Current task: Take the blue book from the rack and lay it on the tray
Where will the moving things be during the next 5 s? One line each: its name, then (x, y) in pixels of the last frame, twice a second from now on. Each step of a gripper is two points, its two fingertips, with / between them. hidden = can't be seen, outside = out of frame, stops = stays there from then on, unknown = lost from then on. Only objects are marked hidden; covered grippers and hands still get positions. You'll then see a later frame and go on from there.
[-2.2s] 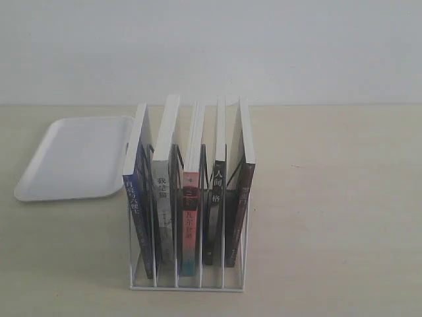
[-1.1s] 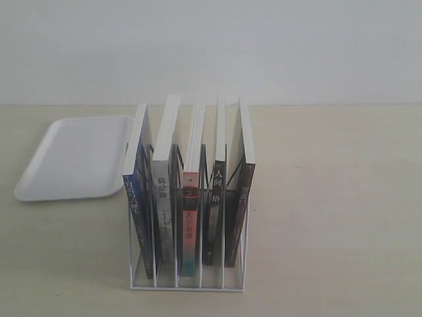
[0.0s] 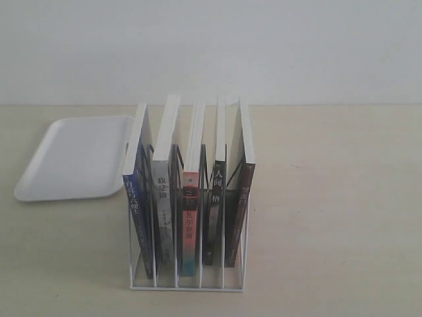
black robot gripper: outside outside outside outside (237, 89)/(254, 91) (233, 103)/(250, 104) (227, 123)/(244, 123) (233, 119)/(251, 119) (270, 92)/(293, 94) (227, 97)/(250, 97) (210, 98)/(234, 99)

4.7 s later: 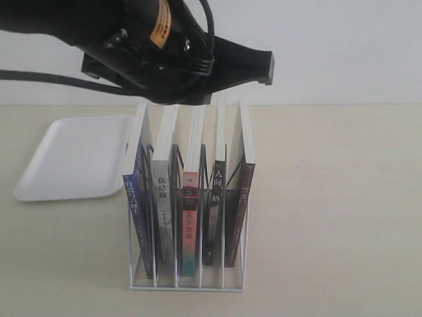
dark brown book: (241, 183) (241, 183) (241, 183) (241, 183) (241, 183) (240, 183) (236, 182) (233, 181) (232, 165) (235, 145) (235, 143)
black robot gripper: (185, 100)/(206, 102) (228, 97)/(252, 97) (230, 118)/(255, 118) (227, 130)/(253, 130) (224, 139)/(252, 139) (221, 148)/(251, 148) (221, 152)/(246, 152) (223, 148)/(240, 148) (225, 125)/(240, 126) (231, 95)/(247, 97) (232, 90)/(248, 92)

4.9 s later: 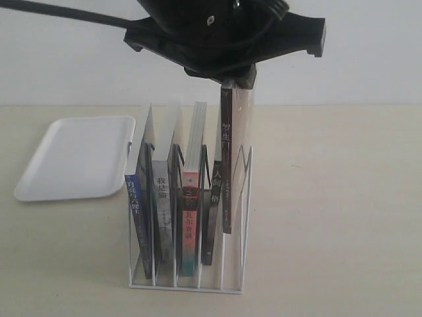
dark brown book: (235, 139) (237, 158) (238, 173) (239, 185) (242, 196) stops
black robot gripper: (231, 85)/(247, 87) (237, 111)/(252, 112) (239, 128)/(253, 129) (235, 135)/(260, 136) (222, 135)/(264, 138) (196, 121)/(240, 128) (176, 112)/(220, 121) (180, 123)/(216, 129) (183, 133)/(212, 138) (182, 136)/(213, 143) (175, 137)/(210, 145)

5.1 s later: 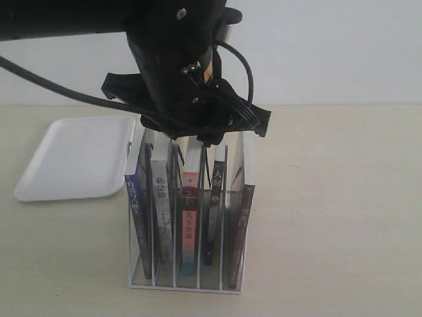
pink and teal book: (192, 190) (192, 190) (192, 190) (192, 190) (192, 190) (191, 188) (187, 183) (183, 177) (178, 165) (177, 155) (179, 146)
black robot gripper: (173, 138)/(208, 146) (175, 139)/(209, 146) (176, 141)/(210, 149) (176, 141)/(210, 149) (176, 143)/(210, 151) (176, 150)/(209, 156) (174, 139)/(201, 145) (171, 129)/(193, 134) (161, 111)/(184, 117) (159, 98)/(182, 105) (162, 88)/(184, 95)

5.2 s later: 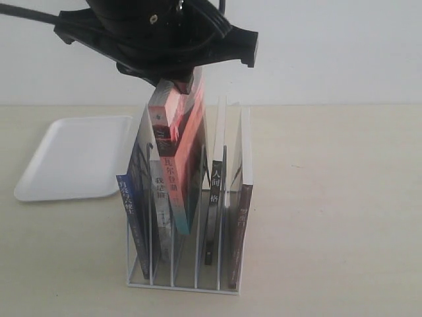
pink and teal book: (179, 143) (179, 138) (185, 163) (191, 194) stops
black robot gripper: (164, 85)/(185, 92) (162, 80)/(184, 87) (175, 110)/(194, 115) (165, 116)/(193, 120) (102, 108)/(130, 114) (115, 120)/(142, 124) (124, 139)/(150, 144) (124, 143)/(148, 148) (125, 148)/(146, 151) (125, 151)/(145, 154) (127, 151)/(143, 154)

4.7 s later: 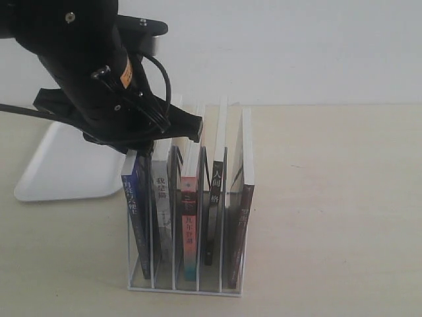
blue book: (139, 190) (134, 188) (127, 160) (96, 124) (65, 88) (36, 96) (39, 134) (45, 119) (52, 96) (42, 80) (18, 100)
black robot gripper: (125, 151)/(145, 154) (128, 151)/(141, 155) (109, 112)/(123, 118) (54, 62)/(65, 66) (0, 11)/(7, 15) outside (11, 89)/(18, 92) (9, 75)/(17, 77) (8, 59)/(14, 59) (7, 49)/(13, 49) outside

